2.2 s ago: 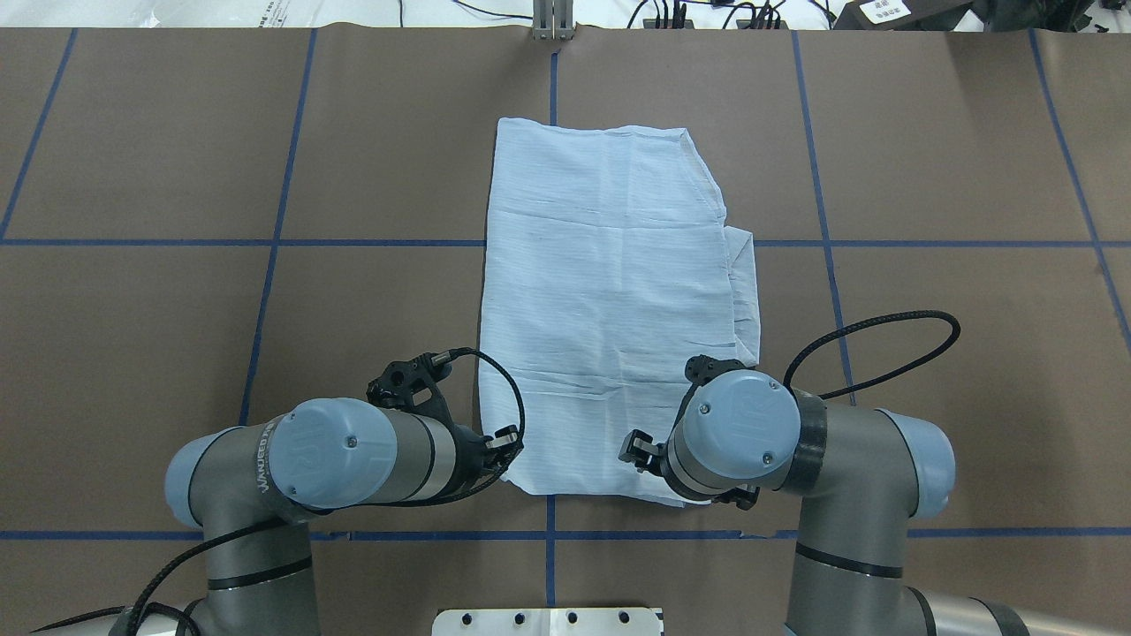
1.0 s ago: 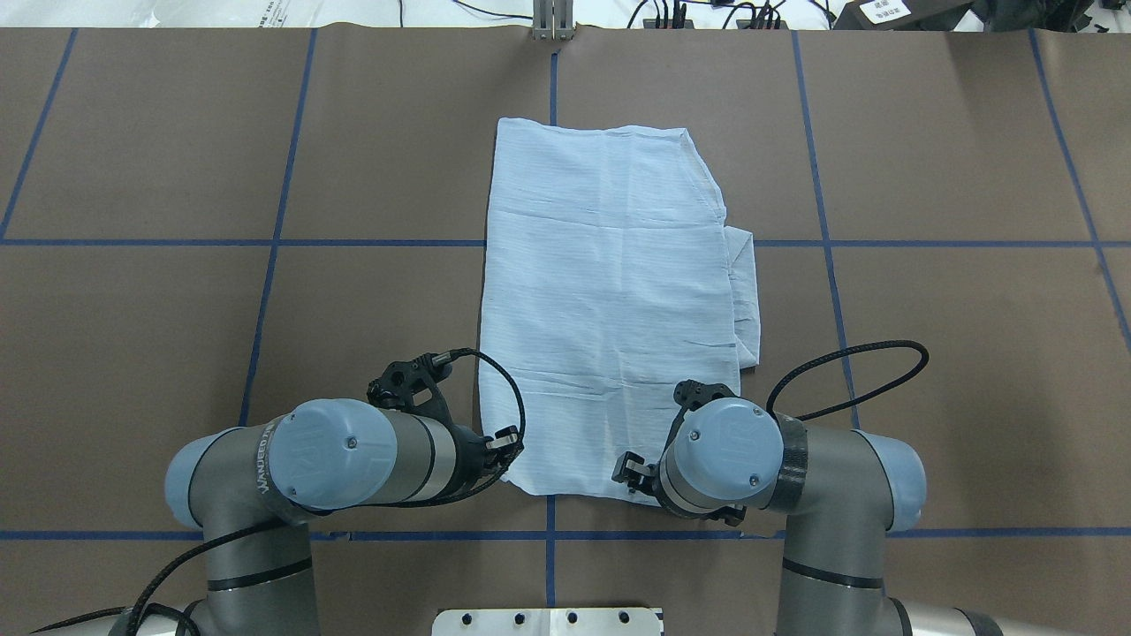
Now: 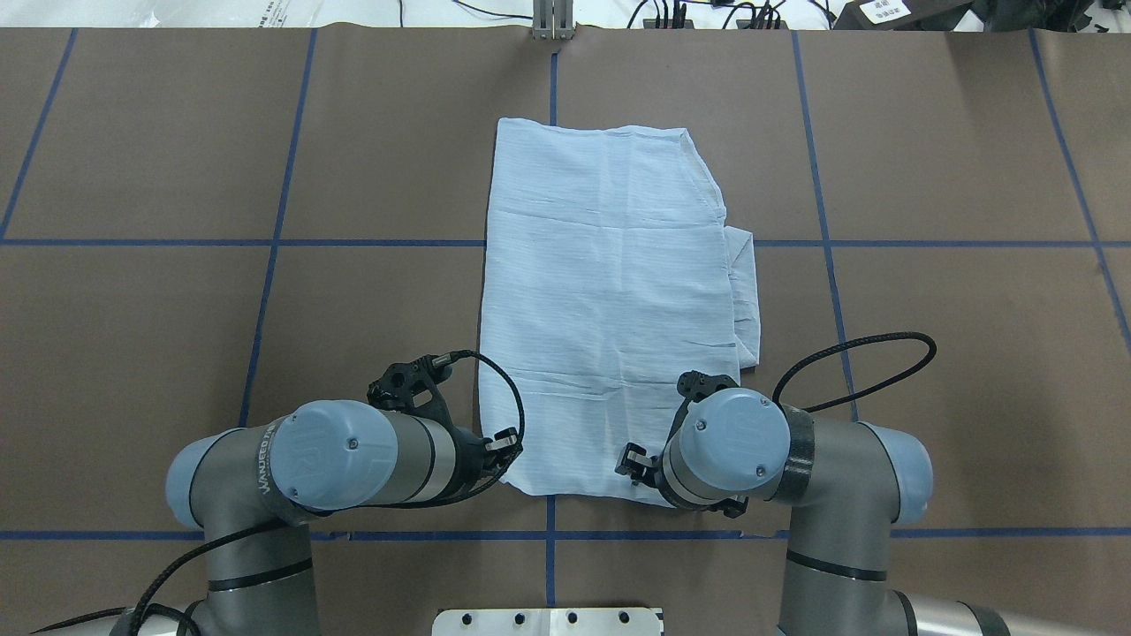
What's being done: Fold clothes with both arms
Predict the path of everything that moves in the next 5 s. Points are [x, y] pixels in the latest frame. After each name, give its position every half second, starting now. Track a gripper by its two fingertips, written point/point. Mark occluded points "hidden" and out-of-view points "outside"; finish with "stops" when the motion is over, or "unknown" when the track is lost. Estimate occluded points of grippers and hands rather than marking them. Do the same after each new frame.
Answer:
light blue shirt: [611, 311] [611, 311] [611, 312] [609, 321] [607, 330] [592, 387] [579, 420] [579, 393] [578, 366] [578, 344] [578, 339]
robot's left gripper: [499, 464]/[499, 464] [498, 464]/[498, 464] [498, 464]/[498, 464] [500, 462]/[501, 462] [501, 466]/[501, 466] [502, 563]/[503, 563] [495, 595]/[495, 594] [460, 426]/[461, 426] [454, 322]/[455, 322] [461, 278]/[462, 278] [464, 267]/[465, 267]
robot's right gripper: [640, 479]/[698, 502] [646, 484]/[683, 498] [655, 481]/[670, 487] [657, 474]/[659, 474] [651, 475]/[653, 476] [640, 536]/[642, 537] [640, 538]/[642, 538] [642, 412]/[644, 413] [612, 301]/[614, 302] [597, 237]/[598, 238] [598, 236]/[600, 237]

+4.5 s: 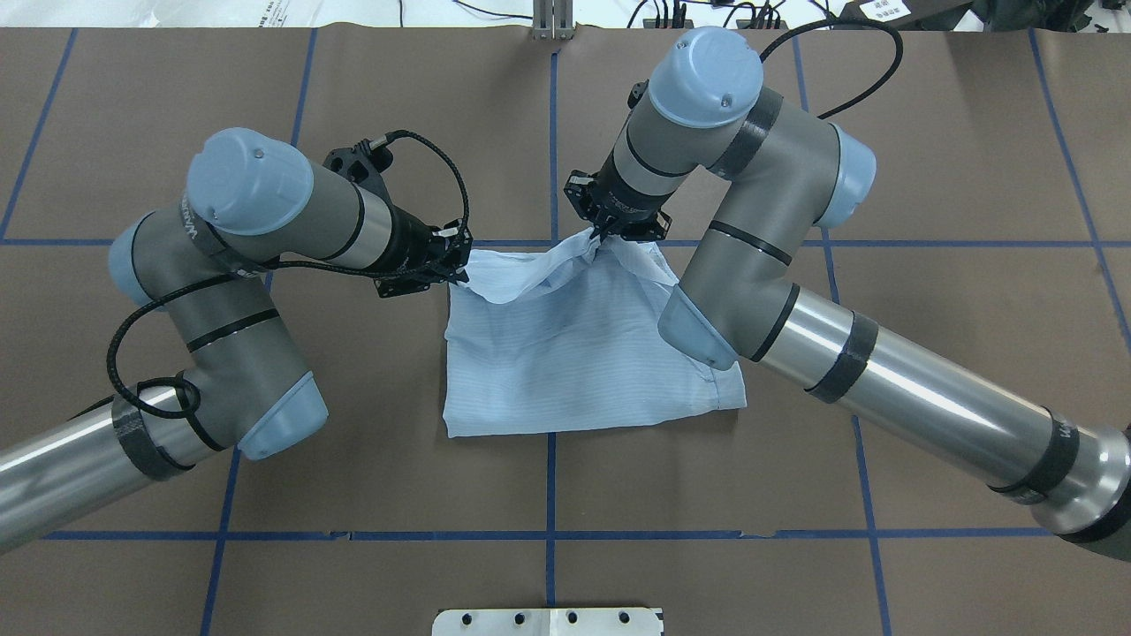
robot's left gripper: [462, 276]/[463, 276] [464, 267]/[464, 266] [440, 252]/[470, 231] [384, 225]/[436, 189] [273, 210]/[329, 183] [69, 184]/[133, 180] outside outside outside outside outside
robot's right gripper: [596, 236]/[597, 236] [599, 236]/[601, 237] [587, 229]/[613, 242] [563, 207]/[623, 232] [670, 168]/[735, 176] [877, 109]/[949, 99] [1051, 137]/[1117, 124] [1127, 180]/outside outside outside outside

